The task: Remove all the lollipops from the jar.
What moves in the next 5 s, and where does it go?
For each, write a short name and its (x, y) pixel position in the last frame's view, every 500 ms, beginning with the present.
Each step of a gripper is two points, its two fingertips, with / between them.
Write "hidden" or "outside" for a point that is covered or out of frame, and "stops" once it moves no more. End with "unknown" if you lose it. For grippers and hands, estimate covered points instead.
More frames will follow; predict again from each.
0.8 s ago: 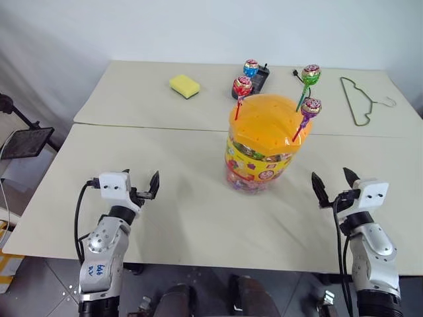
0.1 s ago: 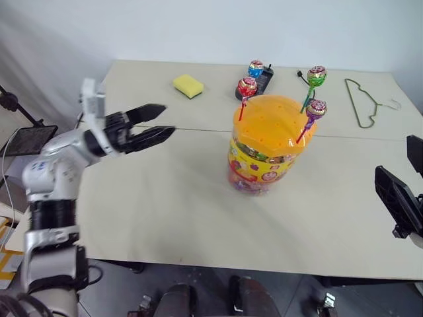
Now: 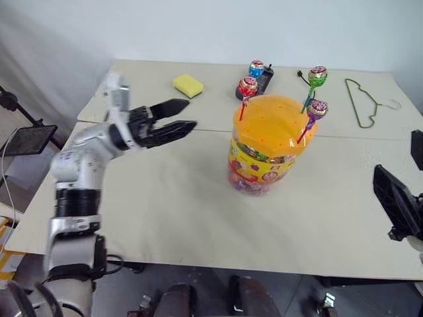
red lollipop: (247, 95) (247, 95) (217, 53) (163, 124) (140, 179) (144, 177) hidden hidden hidden hidden hidden
blue lollipop: (254, 77) (254, 77) (246, 78) (253, 79) (259, 80) (256, 79) (259, 77) (258, 73) (260, 75) (244, 94) (208, 136)
purple lollipop: (314, 118) (314, 118) (310, 117) (319, 120) (324, 121) (323, 120) (324, 119) (321, 117) stops
green lollipop: (315, 85) (315, 85) (308, 84) (316, 86) (321, 87) (320, 85) (323, 85) (321, 84) (323, 84) (321, 84) (320, 85)
left gripper: (190, 102)/(198, 123) (240, 100)/(244, 118) (217, 54)/(220, 61) (165, 123)/(166, 125) (130, 168)/(137, 173) (186, 86)/(194, 99) (238, 86)/(245, 94) (262, 83)/(267, 93) (258, 82)/(263, 93) (243, 97)/(252, 107) (210, 137)/(216, 144)
right gripper: (377, 165)/(413, 131) (357, 185)/(391, 154) (333, 174)/(364, 132) (313, 213)/(325, 164) (327, 215)/(334, 173) (357, 172)/(373, 141) (356, 166)/(377, 135) (352, 166)/(374, 134) (351, 166)/(373, 133) (344, 172)/(364, 137) (324, 193)/(336, 154)

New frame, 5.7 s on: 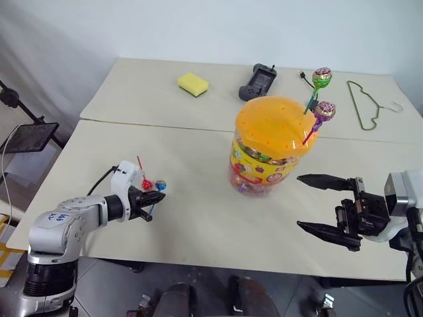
purple lollipop: (321, 120) (314, 118) (313, 117) (321, 131) (342, 164) (363, 197) (373, 204) stops
green lollipop: (319, 87) (313, 85) (311, 84) (310, 84) (310, 84) (310, 84) (313, 84) (313, 84) (316, 78) (365, 108) (380, 183)
left gripper: (163, 193)/(166, 195) (166, 168)/(169, 180) (172, 134)/(175, 160) (180, 123)/(184, 154) (192, 135)/(195, 169) (204, 147)/(206, 184) (172, 110)/(175, 130) (175, 112)/(178, 130) (180, 114)/(183, 134) (195, 130)/(198, 159) (211, 154)/(212, 189)
right gripper: (297, 223)/(297, 178) (290, 191)/(295, 158) (282, 154)/(292, 132) (295, 147)/(303, 136) (326, 176)/(335, 166) (356, 204)/(366, 197) (329, 142)/(343, 126) (297, 116)/(312, 99) (300, 100)/(306, 95) (355, 125)/(357, 122) (382, 193)/(384, 191)

